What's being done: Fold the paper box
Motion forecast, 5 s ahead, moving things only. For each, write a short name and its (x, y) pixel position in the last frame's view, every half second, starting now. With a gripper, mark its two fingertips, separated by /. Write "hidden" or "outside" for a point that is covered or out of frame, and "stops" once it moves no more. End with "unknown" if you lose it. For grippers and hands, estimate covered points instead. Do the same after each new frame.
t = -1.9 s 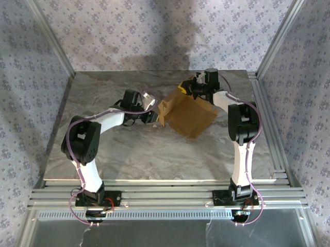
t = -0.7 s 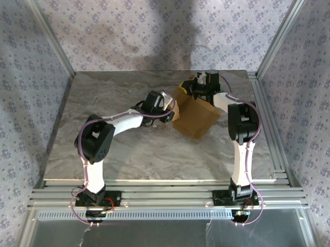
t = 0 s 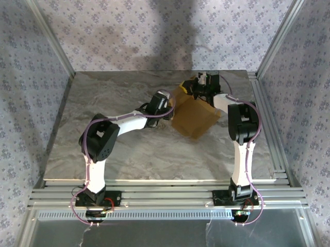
brown cardboard box: (192, 111) (190, 109) (189, 108) (188, 109) (186, 109) (179, 109) (170, 113) (167, 120) stops
robot's left gripper: (164, 109)/(170, 110) (166, 105)/(167, 106) (163, 105)/(166, 105) (163, 104)/(163, 104) (161, 103)/(162, 103) (156, 101)/(157, 101) (146, 105)/(147, 105) (145, 109)/(146, 109) (146, 108)/(146, 109) stops
robot's right gripper: (180, 86)/(180, 86) (183, 84)/(183, 85) (182, 85)/(183, 85) (183, 84)/(183, 85) (183, 84)/(183, 85) (184, 81)/(186, 89) (208, 81)/(211, 88) (186, 88)/(191, 95) (182, 96)/(188, 101) (182, 95)/(185, 98) (184, 95)/(184, 95)

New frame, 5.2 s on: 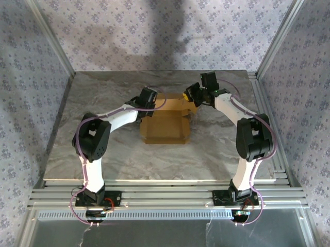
brown cardboard box: (167, 117) (166, 117) (166, 116) (163, 115) (160, 107) (161, 98) (163, 95) (164, 92) (164, 93) (162, 94) (158, 94)
robot's left gripper: (145, 106)/(146, 106) (145, 105)/(146, 105) (145, 104)/(145, 104) (142, 105)/(142, 106) (136, 101)/(136, 101) (138, 99)/(138, 98) (140, 97)/(140, 97) stops
robot's right gripper: (184, 95)/(184, 95) (184, 95)/(184, 95) (184, 95)/(184, 95) (188, 86)/(191, 96) (202, 116)/(204, 122) (193, 86)/(194, 96) (183, 76)/(185, 85) (180, 77)/(182, 84) (178, 81)/(181, 87) (177, 84)/(177, 84) (177, 88)/(177, 88)

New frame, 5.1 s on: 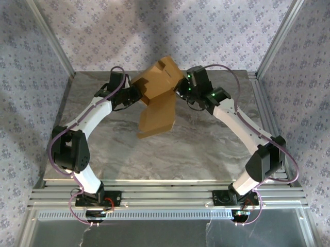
brown cardboard box: (158, 94) (154, 95) (151, 92) (153, 93) (156, 94) (158, 95) (159, 95) (162, 95) (164, 96) stops
robot's left gripper: (140, 96)/(141, 96) (140, 94)/(140, 94) (137, 93)/(137, 92) (138, 87)/(139, 87) (143, 91)/(144, 91) (143, 96)/(144, 95) (143, 95)/(144, 95) (145, 96)/(145, 96) (147, 94)/(147, 94) stops
robot's right gripper: (176, 89)/(176, 89) (172, 92)/(172, 92) (169, 85)/(177, 89) (196, 68)/(205, 72) (186, 63)/(190, 66) (179, 67)/(184, 69) (176, 76)/(186, 73) (183, 73)/(184, 73) (181, 71)/(184, 69) (190, 66)/(193, 64) (192, 66)/(192, 65)

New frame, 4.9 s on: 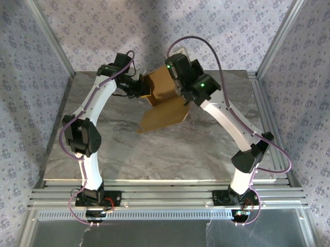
robot's right gripper: (192, 66)/(193, 66) (181, 71)/(190, 64) (200, 62)/(210, 61) (192, 71)/(197, 74) (185, 77)/(190, 79) (178, 80)/(186, 80) (180, 80)/(189, 78) (178, 81)/(187, 79) (177, 81)/(186, 79) (178, 84)/(185, 81) (184, 82)/(193, 78)

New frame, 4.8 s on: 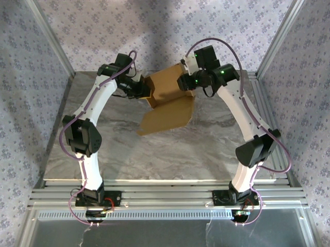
brown cardboard box: (168, 99) (174, 98) (175, 98) (178, 98) (180, 98) (182, 98) (183, 98) (185, 98) (184, 99) (181, 101) (176, 108)
robot's left gripper: (150, 97)/(150, 97) (152, 93)/(153, 93) (154, 93)/(155, 93) (158, 91)/(158, 91) (159, 91)/(159, 90) (156, 95)/(157, 95) (156, 95)/(157, 95) (158, 96)/(159, 95) (158, 95)/(159, 95) (157, 96)/(158, 96) (155, 101)/(156, 101)
robot's right gripper: (180, 84)/(188, 80) (189, 80)/(193, 77) (193, 77)/(193, 77) (197, 74)/(198, 73) (197, 73)/(200, 72) (197, 75)/(206, 72) (198, 75)/(205, 73) (202, 74)/(203, 74) (202, 73)/(203, 73) (202, 77)/(202, 76) (199, 89)/(200, 89)

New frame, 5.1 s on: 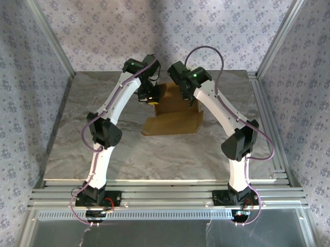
brown cardboard box: (175, 110) (178, 127) (186, 124) (185, 121) (184, 122) (185, 119) (183, 115) (178, 118) (175, 119) (174, 119) (172, 117)
robot's left gripper: (154, 103)/(155, 103) (148, 118)/(155, 118) (145, 94)/(153, 92) (145, 95)/(152, 92) (140, 109)/(147, 106) (139, 117)/(146, 114) (134, 117)/(141, 115) (137, 114)/(144, 113) (143, 118)/(151, 119) (146, 120)/(149, 120) (145, 110)/(145, 110)
robot's right gripper: (198, 93)/(199, 93) (199, 119)/(200, 119) (209, 130)/(210, 130) (185, 132)/(188, 141) (201, 105)/(210, 112) (199, 123)/(202, 124) (194, 136)/(194, 136) (189, 120)/(198, 130) (195, 100)/(206, 99) (185, 102)/(193, 100) (191, 103)/(199, 101)

